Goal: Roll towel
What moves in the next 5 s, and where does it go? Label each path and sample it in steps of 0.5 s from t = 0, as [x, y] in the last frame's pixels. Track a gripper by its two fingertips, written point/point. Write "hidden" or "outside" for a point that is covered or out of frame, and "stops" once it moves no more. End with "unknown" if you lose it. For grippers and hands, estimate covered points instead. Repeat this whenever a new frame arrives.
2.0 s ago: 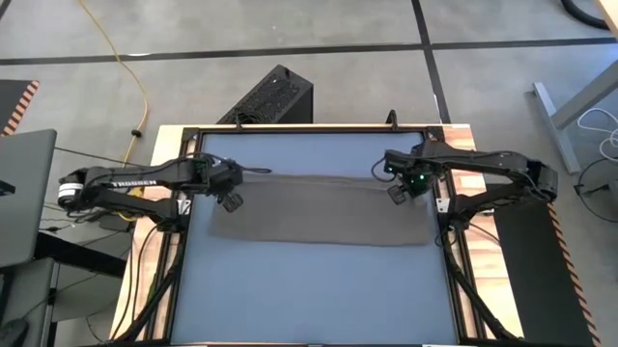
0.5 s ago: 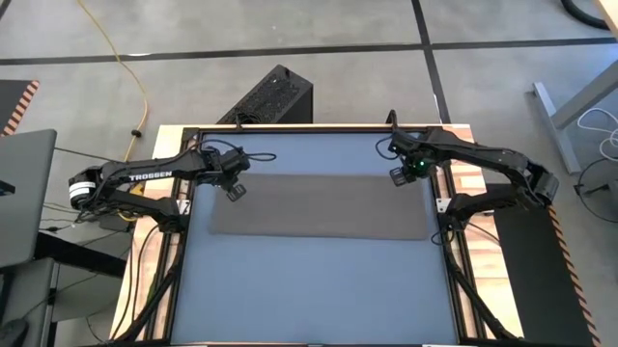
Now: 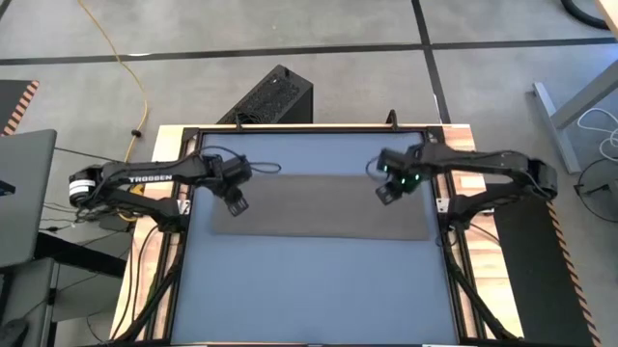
grey towel: [320, 206] [320, 206] [320, 206] [318, 212] [319, 218] [320, 221] [323, 228] [325, 235] [327, 239] [329, 241] [332, 243]
robot's left gripper: [237, 193]/[240, 198] [228, 215]/[232, 219] [226, 206]/[230, 210] [228, 175]/[232, 179] [258, 185]/[261, 189] [252, 199]/[255, 203] [247, 189]/[250, 194] [256, 183]/[259, 187] [266, 189]/[270, 194] [279, 183]/[283, 187] [296, 175]/[299, 177]
robot's right gripper: [389, 196]/[397, 191] [385, 216]/[392, 210] [387, 233]/[394, 228] [373, 274]/[377, 269] [379, 245]/[383, 240] [385, 253]/[390, 248] [377, 300]/[379, 294] [362, 241]/[365, 235] [347, 237]/[350, 231] [353, 261]/[356, 255] [351, 229]/[353, 223]

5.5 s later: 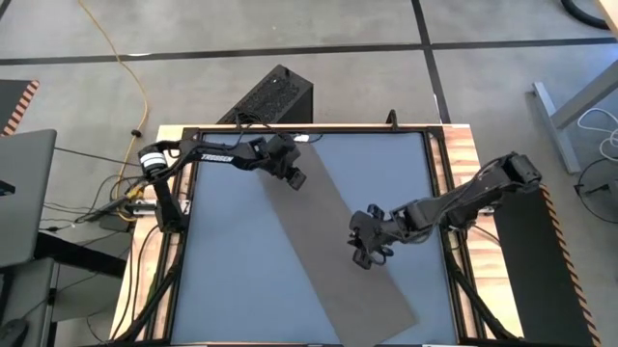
grey towel: [334, 245] [338, 246] [337, 246] [337, 246] [337, 246] [335, 245] [325, 241] [319, 238] [313, 235] [307, 233] [306, 232]
robot's left gripper: [299, 175]/[303, 177] [306, 176]/[310, 179] [315, 164]/[318, 167] [284, 159]/[288, 162] [271, 147]/[277, 153] [262, 156]/[268, 162] [259, 158]/[260, 158] [242, 147]/[242, 147] [228, 143]/[232, 149] [241, 137]/[248, 143] [279, 210]/[280, 220]
robot's right gripper: [347, 243]/[349, 237] [363, 272]/[366, 265] [364, 281]/[367, 275] [360, 277]/[363, 271] [356, 275]/[359, 269] [356, 279]/[359, 273] [355, 275]/[357, 269] [347, 262]/[350, 256] [351, 266]/[353, 261] [352, 260]/[354, 255] [354, 287]/[354, 280]

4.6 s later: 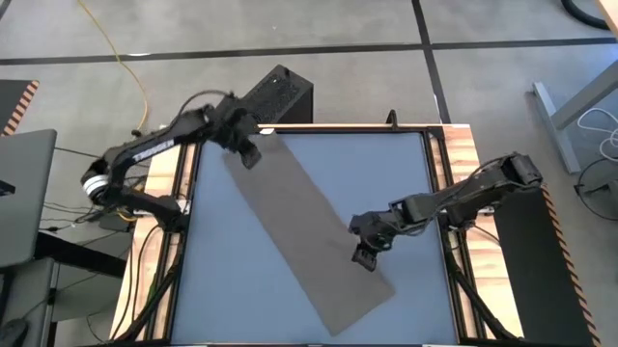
grey towel: [306, 232] [306, 232] [304, 231] [294, 224] [286, 222] stops
robot's left gripper: [255, 147]/[261, 154] [277, 217]/[278, 227] [262, 216]/[266, 225] [243, 205]/[249, 212] [252, 204]/[258, 211] [274, 253]/[273, 263] [294, 299]/[291, 311] [286, 311]/[279, 323] [292, 308]/[286, 320] [294, 310]/[290, 323] [297, 313]/[294, 325]
robot's right gripper: [351, 261]/[353, 257] [355, 291]/[354, 284] [352, 289]/[352, 282] [332, 269]/[332, 262] [325, 255]/[323, 249] [327, 266]/[323, 259] [344, 291]/[339, 285] [356, 307]/[352, 300] [346, 298]/[344, 291] [344, 296]/[340, 288] [356, 303]/[349, 293]

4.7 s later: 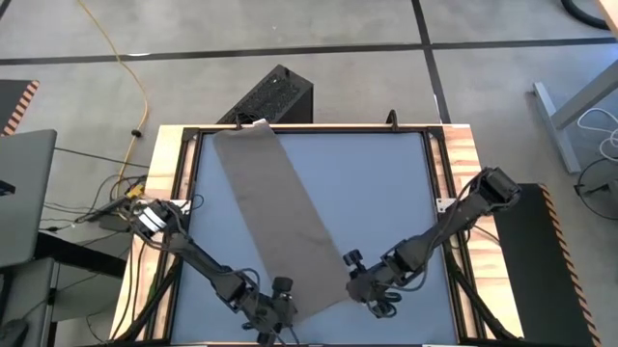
grey towel: [283, 222] [283, 223] [283, 225] [283, 230] [284, 235] stops
robot's left gripper: [298, 313]/[294, 325] [297, 312]/[294, 324] [294, 318]/[294, 322] [296, 332]/[296, 333] [298, 341]/[298, 341] [298, 338]/[298, 341] [293, 336]/outside [289, 335]/outside [301, 338]/outside [300, 332]/[295, 340] [300, 336]/[300, 336]
robot's right gripper: [351, 297]/[347, 290] [358, 303]/[350, 292] [356, 299]/[352, 291] [359, 302]/[358, 302] [355, 302]/[355, 302] [358, 309]/[358, 309] [352, 302]/[352, 302] [351, 301]/[351, 301] [349, 300]/[349, 300] [351, 303]/[351, 303] [354, 305]/[354, 304]

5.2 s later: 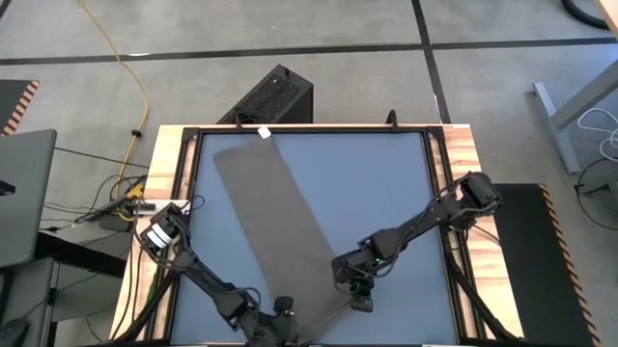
robot's left gripper: [297, 343]/[297, 343] [290, 336]/[290, 336] outside outside [282, 323]/[282, 332] [309, 319]/[309, 321] [297, 322]/[297, 322] [289, 316]/[289, 316] [293, 309]/[293, 309] stops
robot's right gripper: [354, 304]/[354, 304] [338, 293]/[338, 293] [340, 296]/[340, 295] [335, 293]/[335, 293] [333, 291]/[334, 290] [333, 290]/[333, 290] [333, 290]/[334, 290] [333, 292]/[334, 290] [329, 293]/[333, 287] [335, 291]/[338, 283] [333, 282]/[333, 272]

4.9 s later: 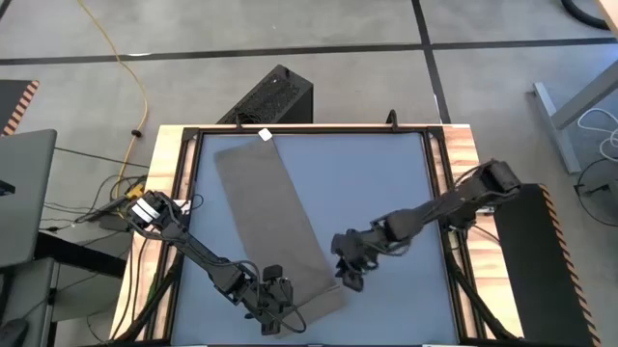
robot's left gripper: [291, 306]/[291, 306] [288, 311]/[288, 311] [288, 310]/[288, 310] [287, 309]/[287, 309] [297, 317]/[297, 317] [291, 322]/[291, 322] [287, 332]/[287, 332] [283, 321]/[283, 322] [288, 333]/outside [291, 340]/outside [288, 339]/outside
robot's right gripper: [336, 278]/[336, 269] [326, 256]/[326, 247] [331, 305]/[327, 294] [341, 311]/[334, 298] [337, 302]/[334, 295] [343, 313]/[343, 312] [340, 306]/[340, 305] [340, 301]/[339, 300] stops

